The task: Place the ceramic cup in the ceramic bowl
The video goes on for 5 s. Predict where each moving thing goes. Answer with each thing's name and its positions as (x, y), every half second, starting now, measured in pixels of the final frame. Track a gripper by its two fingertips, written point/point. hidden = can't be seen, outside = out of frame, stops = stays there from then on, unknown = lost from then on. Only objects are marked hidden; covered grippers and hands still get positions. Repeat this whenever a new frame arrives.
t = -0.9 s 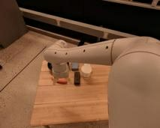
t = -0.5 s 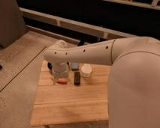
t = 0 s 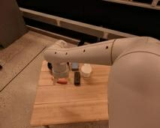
white ceramic cup: (86, 71) (86, 71) (86, 71) (86, 71) (86, 71) (86, 71) (86, 71) (86, 71) (86, 72) (88, 69) (83, 54)
robot's right gripper: (56, 85)/(72, 83) (56, 85)/(72, 83) (60, 77)/(74, 76) (64, 73)/(79, 70) (70, 70)/(84, 67) (75, 68)/(88, 66) (72, 71)/(84, 69) (73, 73)/(85, 71) (78, 75)/(83, 74) (82, 71)/(83, 71) (77, 60)/(78, 60)

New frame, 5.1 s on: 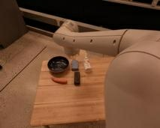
white ceramic cup: (82, 51) (65, 54) (56, 54) (55, 54) (58, 52) (58, 54) (58, 57) (58, 60) (58, 63) stops
robot's right gripper: (75, 59)/(76, 58) (61, 58)/(62, 57) (52, 58)/(53, 57) (51, 58)/(52, 57) (53, 55)/(54, 55) (54, 57)/(55, 56) (54, 59)/(54, 59) (55, 64)/(55, 64) (55, 66)/(56, 65) (52, 68)/(59, 64) (49, 69)/(61, 62)

